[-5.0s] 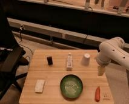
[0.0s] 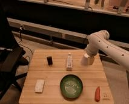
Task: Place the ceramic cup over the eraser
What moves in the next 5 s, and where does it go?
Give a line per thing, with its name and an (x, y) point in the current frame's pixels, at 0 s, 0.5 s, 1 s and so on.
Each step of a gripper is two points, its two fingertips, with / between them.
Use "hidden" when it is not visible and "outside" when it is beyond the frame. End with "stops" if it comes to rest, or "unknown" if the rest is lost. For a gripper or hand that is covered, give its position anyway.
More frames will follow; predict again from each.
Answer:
robot's right gripper: (89, 65)/(85, 53) (89, 64)/(84, 52) (88, 63)/(84, 51) (87, 63)/(83, 51) (87, 62)/(82, 50) (86, 62)/(82, 50) stops

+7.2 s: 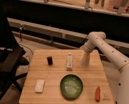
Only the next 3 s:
robot's right gripper: (84, 61)/(81, 50) (84, 61)/(81, 50) (86, 62)/(83, 51) (88, 63)/(85, 52) (87, 64)/(85, 54) (86, 62)/(84, 56) (86, 59)/(85, 58)

